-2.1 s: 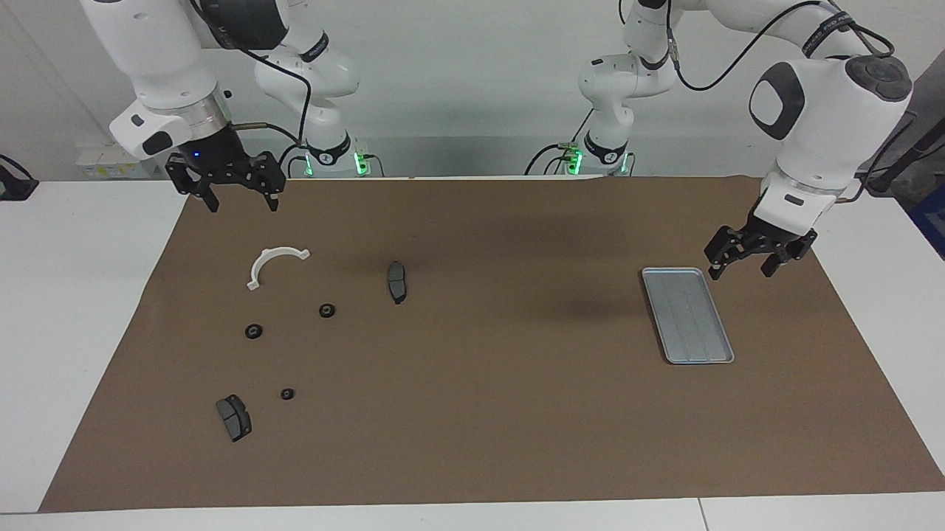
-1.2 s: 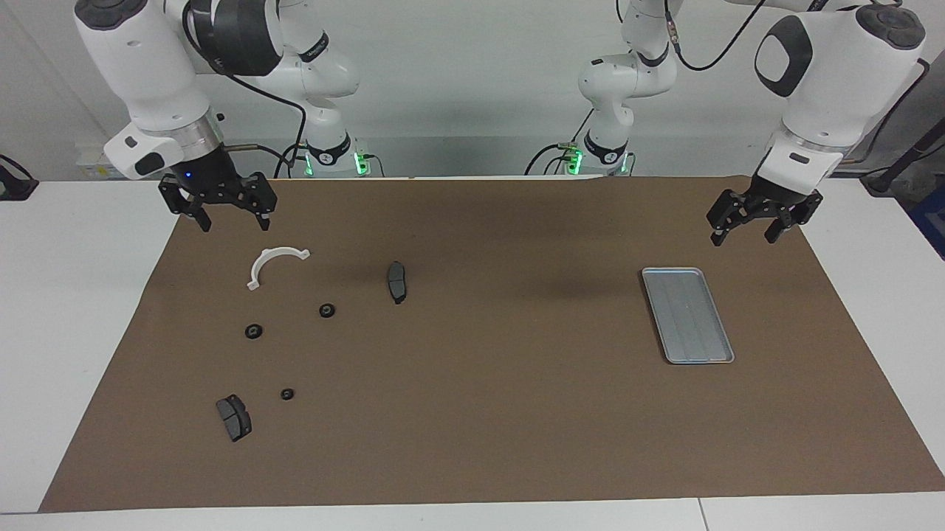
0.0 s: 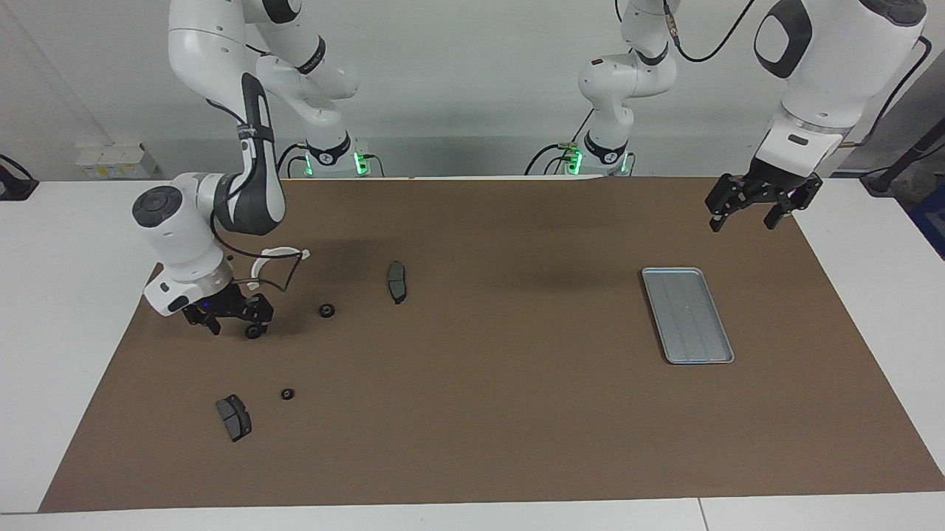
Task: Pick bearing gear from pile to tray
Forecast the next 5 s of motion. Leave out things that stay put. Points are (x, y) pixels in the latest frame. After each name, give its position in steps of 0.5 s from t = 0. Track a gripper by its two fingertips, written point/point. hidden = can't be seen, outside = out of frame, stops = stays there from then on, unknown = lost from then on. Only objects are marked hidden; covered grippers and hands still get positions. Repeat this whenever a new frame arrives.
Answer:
black bearing gear: (254, 330) (254, 330) (254, 330) (257, 327) (334, 316) (420, 308) (465, 309) (485, 307) stops
robot's left gripper: (718, 227)/(769, 224) (718, 227)/(769, 224) (718, 227)/(769, 224) (719, 227)/(769, 224) (718, 227)/(769, 224) (721, 230)/(773, 227) (726, 231)/(777, 227) (717, 234)/(768, 231) (693, 245)/(742, 241) (611, 279)/(656, 273) (530, 288)/(574, 285)
robot's right gripper: (219, 332)/(263, 330) (233, 337)/(269, 335) (245, 336)/(263, 335) (249, 331)/(265, 330) (332, 318)/(349, 317) (416, 310)/(432, 311) (463, 315)/(479, 316) (478, 311)/(493, 311) (468, 305)/(497, 307) (399, 293)/(442, 295) (329, 293)/(371, 293)

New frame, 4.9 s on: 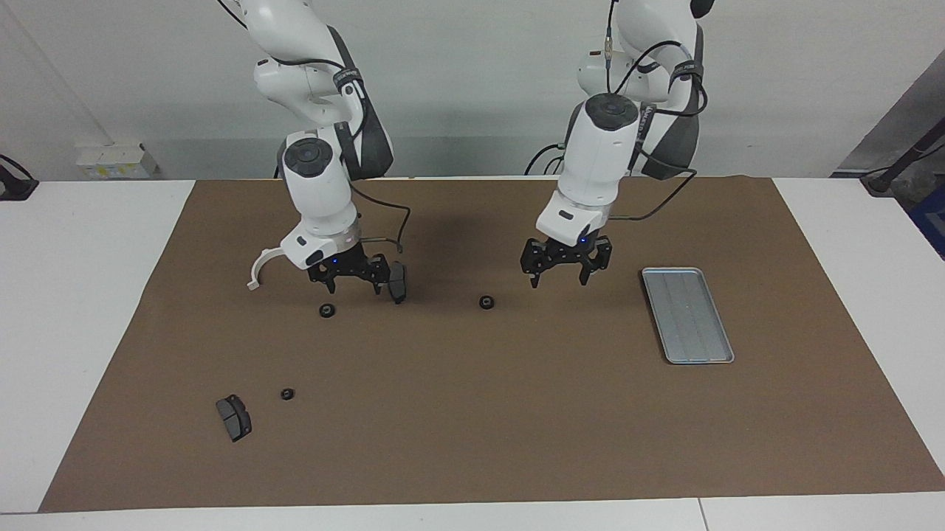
black bearing gear: (486, 302) (486, 302) (486, 302) (486, 302) (486, 302) (486, 302) (571, 323) (638, 320) (681, 306) (688, 304) (688, 304)
black bearing gear: (326, 310) (326, 310) (326, 310) (326, 310) (328, 313) (332, 320) (404, 310) (453, 304) (481, 301) stops
robot's left gripper: (537, 286)/(582, 283) (488, 308)/(530, 306) (473, 304)/(512, 303) (472, 306)/(502, 305) (473, 307)/(498, 307) (478, 308)/(492, 308) (552, 335)/(567, 332) (667, 328)/(682, 326) (691, 313)/(705, 313) (681, 307)/(708, 307) (611, 317)/(648, 314)
robot's right gripper: (335, 291)/(377, 292) (298, 301)/(338, 301) (306, 311)/(338, 311) (318, 318)/(334, 318) (318, 323)/(334, 323) (323, 326)/(340, 326) (391, 318)/(407, 319) (459, 309)/(475, 310) (478, 304)/(494, 304) (452, 307)/(493, 308) (356, 332)/(401, 335)

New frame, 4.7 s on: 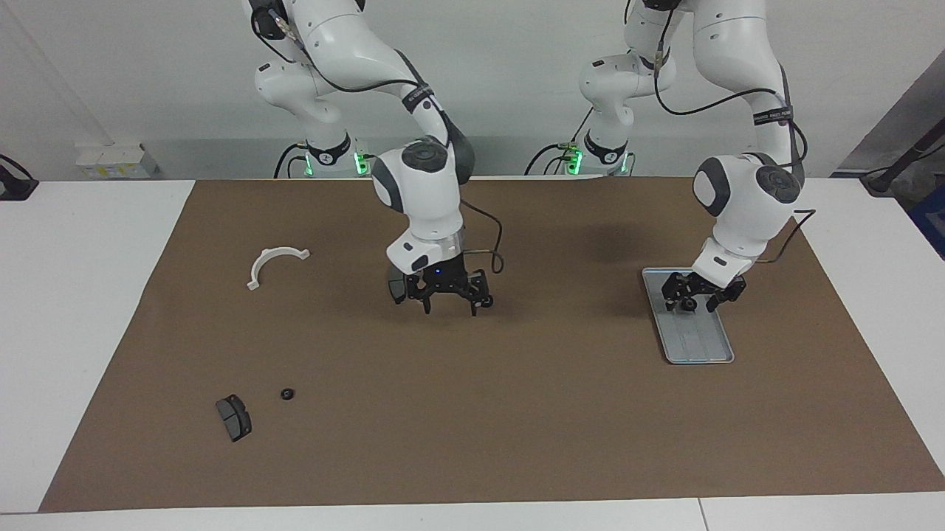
black bearing gear: (486, 301) (486, 301) (486, 301) (486, 301) (486, 301) (488, 302) (517, 309) (639, 321) (679, 299) (664, 295) (664, 295)
small black bearing gear: (286, 394) (286, 394) (286, 394) (286, 394) (288, 394) (305, 387) (369, 348) (444, 321) (480, 310) stops
robot's left gripper: (672, 310)/(708, 310) (571, 311)/(607, 309) (489, 295)/(520, 297) (472, 305)/(499, 309) (470, 303)/(494, 306) (475, 301)/(490, 303) (504, 315)/(519, 315) (644, 326)/(660, 323) (677, 300)/(691, 300) (659, 294)/(680, 293) (636, 304)/(675, 301)
robot's right gripper: (428, 312)/(471, 314) (319, 342)/(364, 345) (250, 364)/(294, 367) (267, 391)/(298, 393) (278, 397)/(289, 398) (294, 389)/(305, 390) (364, 351)/(376, 352) (444, 320)/(455, 320) (475, 314)/(485, 314) (464, 309)/(491, 310) (377, 316)/(422, 320)

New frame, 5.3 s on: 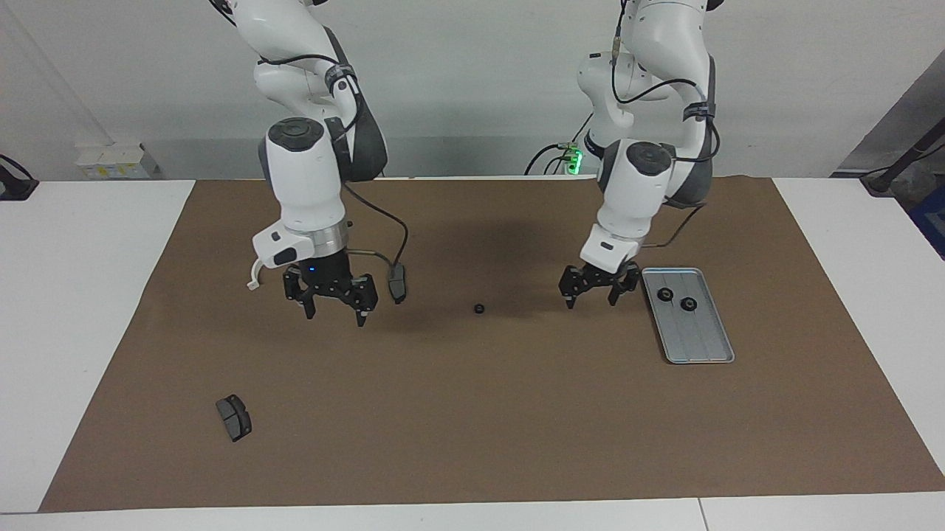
small black bearing gear: (478, 308) (478, 308) (478, 308) (478, 308) (501, 316) (554, 327) (672, 317) (684, 319) (676, 324) stops
robot's left gripper: (571, 308)/(610, 304) (482, 309)/(515, 309) (464, 318)/(490, 318) (464, 313)/(484, 313) (471, 310)/(481, 310) (560, 333)/(570, 331) (676, 317)/(686, 316) (682, 321)/(692, 321) (674, 324)/(700, 323) (702, 285)/(737, 284) (711, 238)/(757, 238)
robot's right gripper: (312, 316)/(359, 323) (246, 283)/(294, 292) (212, 245)/(264, 253) (241, 230)/(292, 234) (246, 238)/(296, 241) (244, 236)/(294, 239) (244, 236)/(294, 239) (244, 236)/(294, 239) (244, 236)/(294, 239) (243, 236)/(293, 239) (232, 223)/(283, 226)

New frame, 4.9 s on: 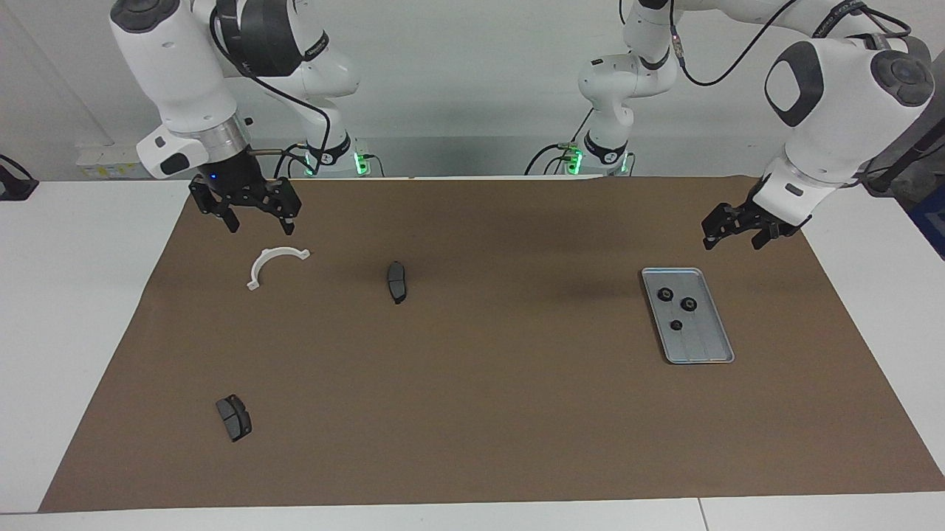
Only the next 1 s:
robot's left gripper: (711, 245)/(755, 244) (695, 226)/(743, 227) (691, 224)/(742, 225)

